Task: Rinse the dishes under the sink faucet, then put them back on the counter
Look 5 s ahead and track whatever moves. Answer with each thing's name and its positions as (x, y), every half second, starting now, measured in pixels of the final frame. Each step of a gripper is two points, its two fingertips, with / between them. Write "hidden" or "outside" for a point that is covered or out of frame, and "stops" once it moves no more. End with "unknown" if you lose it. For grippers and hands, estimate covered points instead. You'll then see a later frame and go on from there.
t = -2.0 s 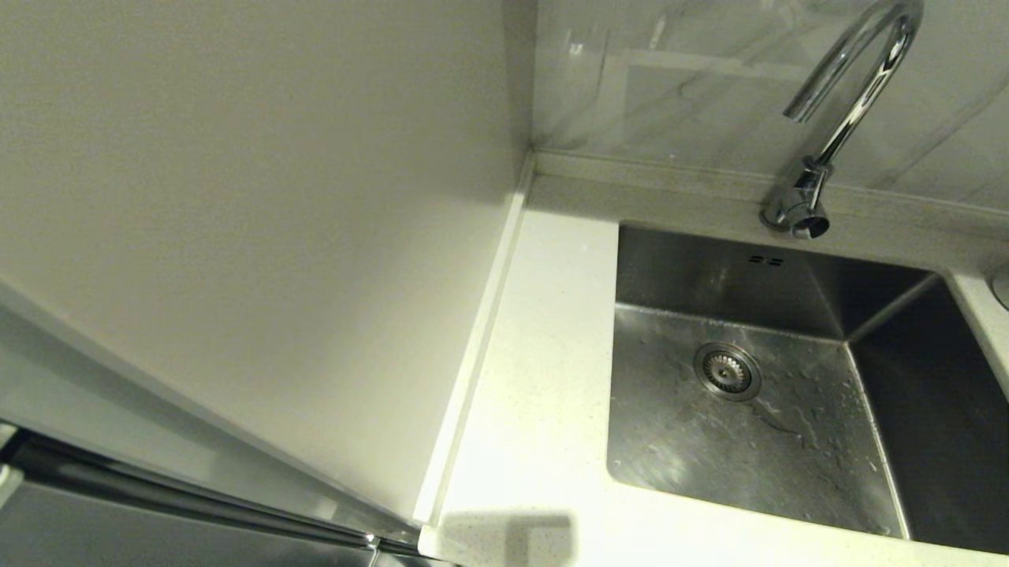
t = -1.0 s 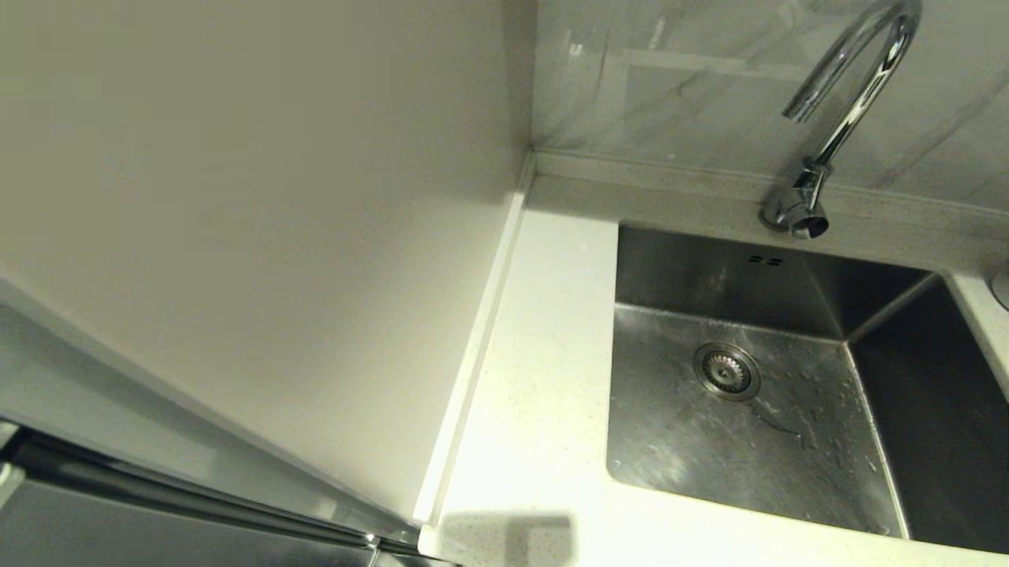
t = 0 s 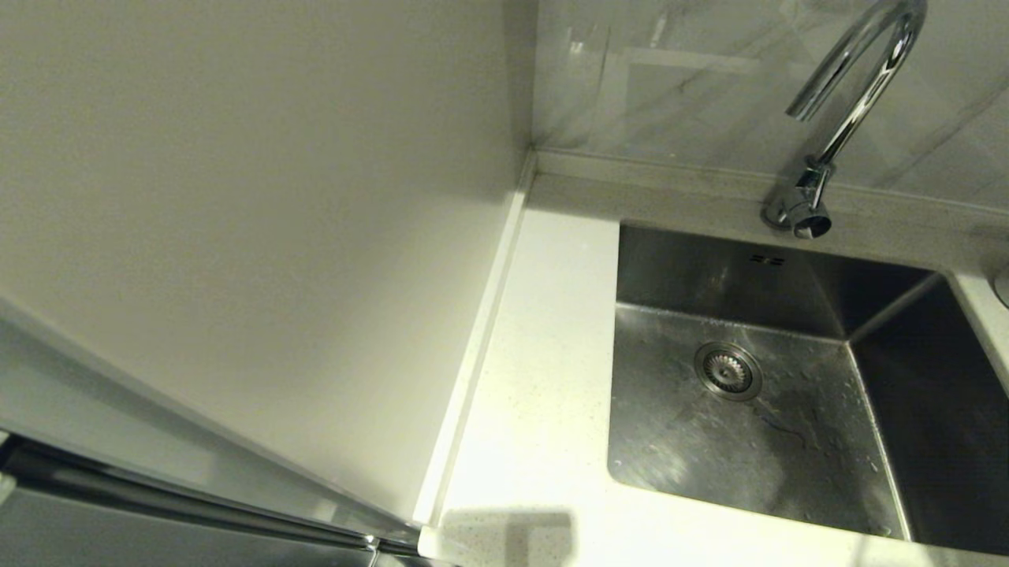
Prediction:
robot's right gripper: outside outside outside outside outside outside (992, 294)/outside (973, 301)/outside (967, 313)/outside (985, 308)/outside (1005, 306)/(1007, 306)

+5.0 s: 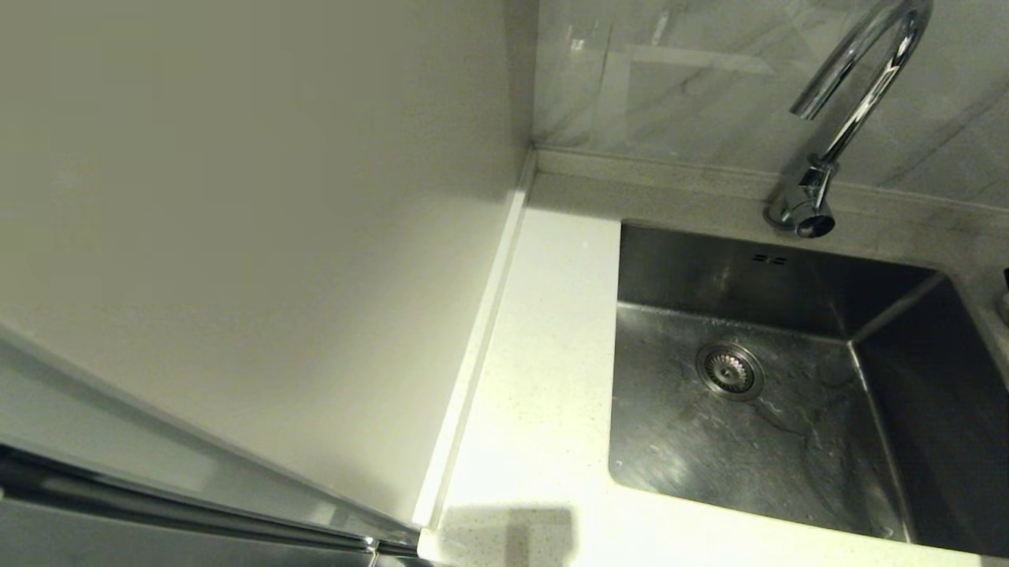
light blue bowl: (1006, 299) (1002, 297) (998, 286) (972, 314) (947, 342) (908, 357) (849, 346) (836, 343) (831, 348) stops
robot's right gripper: (1005, 306)/(1007, 306) (992, 295)/(994, 295) (997, 270)/(999, 270) (1002, 295)/(1004, 295) (962, 362)/(963, 362) (885, 361)/(886, 361) (835, 359)/(836, 358) (820, 357)/(821, 356) (808, 365)/(820, 357) (803, 352)/(837, 335) (924, 322)/(988, 305)

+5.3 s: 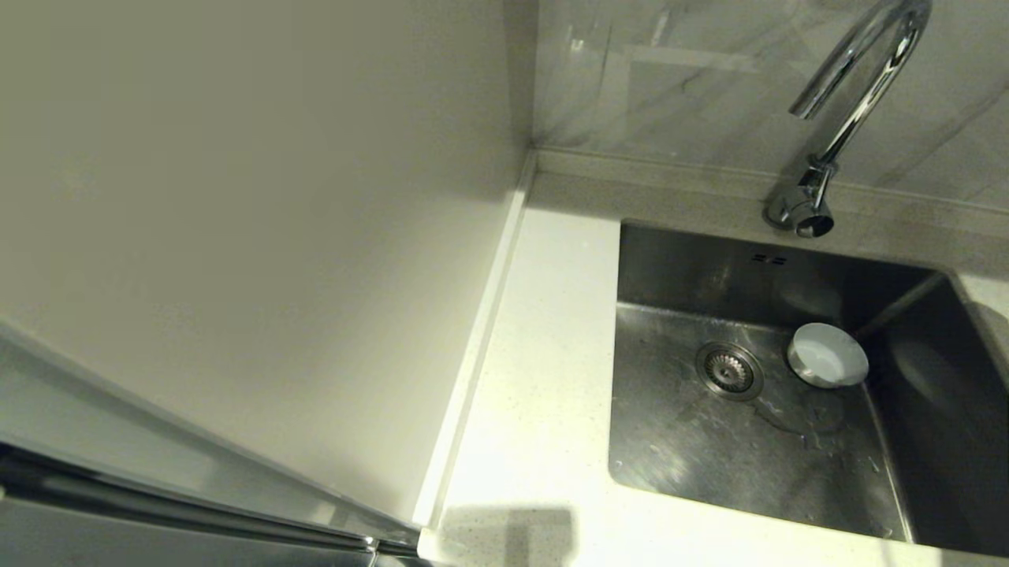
pink bowl: hidden hidden hidden hidden hidden hidden hidden hidden hidden (1003, 422) (972, 441)
robot's right gripper: outside outside outside outside outside outside outside outside outside (1000, 434)/(1002, 433) (954, 488)/(955, 486)

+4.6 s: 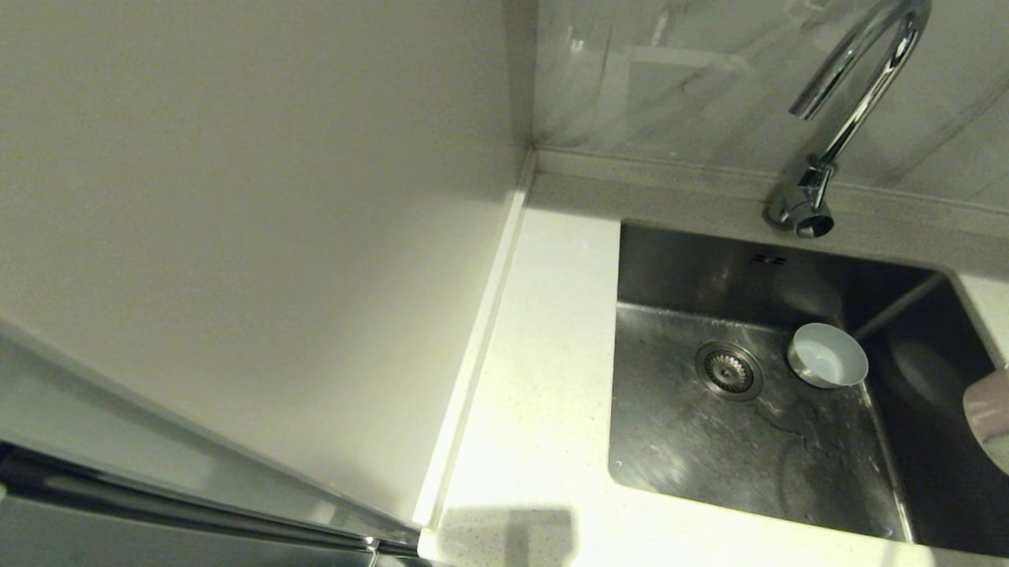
pink bowl: (1003, 422) (964, 446) (903, 408) (880, 401) (873, 418) (864, 427) (854, 435) stops
robot's right gripper: (991, 449)/(993, 448) (940, 485)/(941, 483) (870, 427)/(871, 426) (856, 429)/(857, 427) (852, 450)/(853, 449) (841, 453)/(842, 452) (835, 465)/(848, 451) (835, 459)/(863, 431) (883, 411)/(940, 389) (980, 314)/outside outside

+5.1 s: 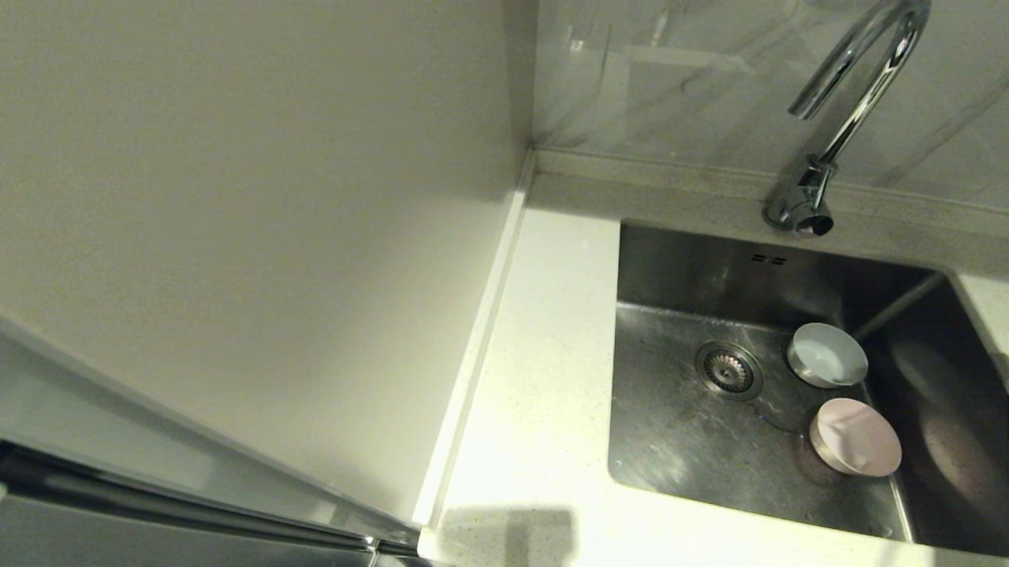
robot's right gripper: outside outside outside outside outside outside outside (986, 442)/outside (985, 434)/outside (1002, 438)/outside outside

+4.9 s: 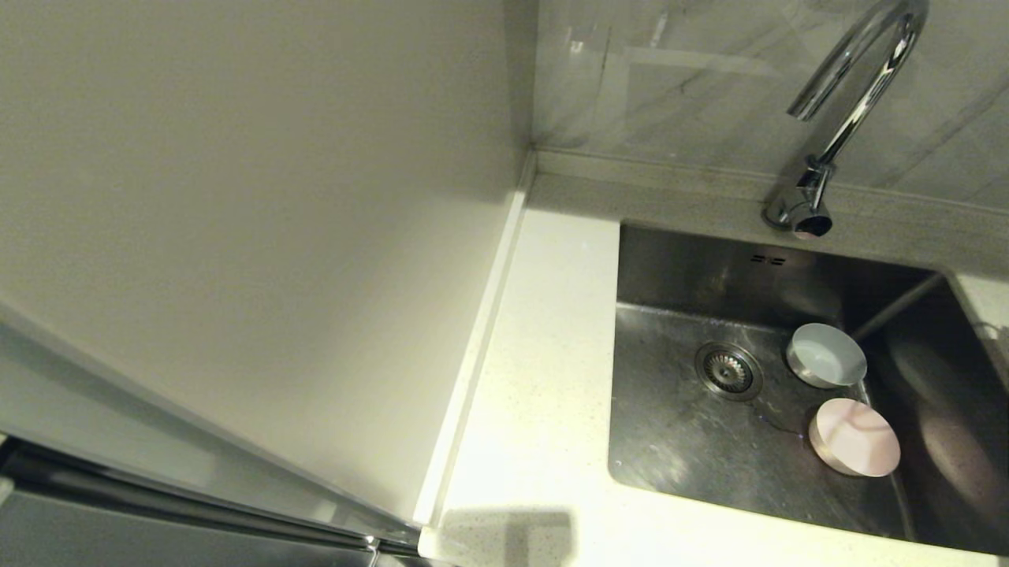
yellow bowl: hidden hidden hidden (999, 438) (916, 409) (857, 391) (823, 413) (780, 417) (768, 416) stops
robot's right gripper: outside outside outside (990, 467)/(993, 467) (873, 437)/(875, 436) (820, 416)/(822, 415) (794, 440)/(796, 438) (756, 442)/(757, 440) (739, 430)/(740, 428) stops

